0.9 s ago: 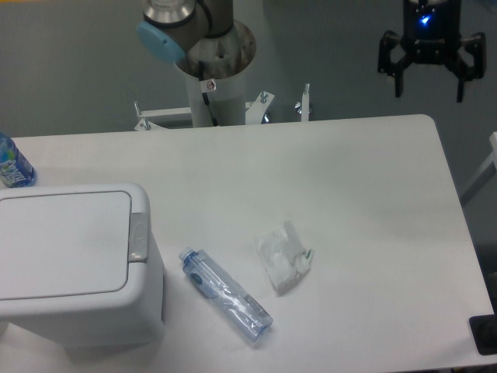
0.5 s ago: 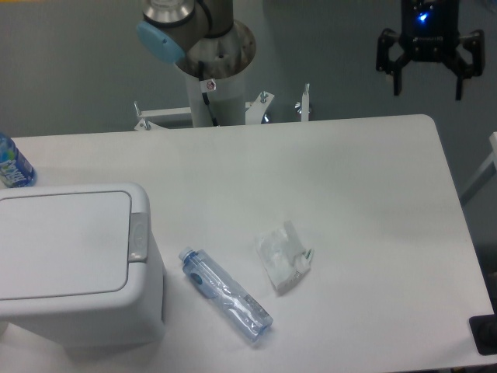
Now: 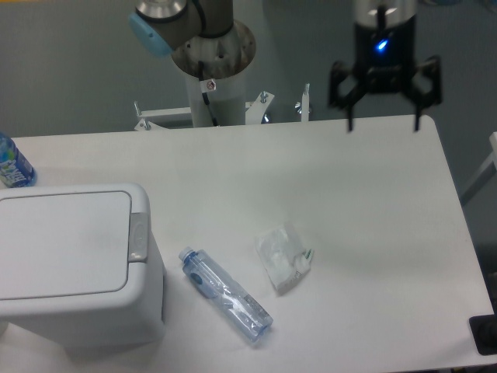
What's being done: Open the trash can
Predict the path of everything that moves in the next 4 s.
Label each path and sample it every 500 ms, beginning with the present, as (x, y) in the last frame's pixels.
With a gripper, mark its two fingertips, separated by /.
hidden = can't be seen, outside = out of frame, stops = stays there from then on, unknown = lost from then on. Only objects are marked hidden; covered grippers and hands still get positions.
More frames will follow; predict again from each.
white trash can lid: (64, 245) (64, 245) (64, 245) (64, 245) (64, 245) (64, 245) (64, 245) (42, 240) (10, 234)
gripper: (417, 124)/(356, 126) (322, 208)/(259, 219) (237, 242)/(173, 246) (203, 245)/(140, 245) (192, 247)/(129, 246) (204, 244)/(141, 245) (207, 247)/(145, 247) (208, 250)/(146, 251) (211, 250)/(148, 250)

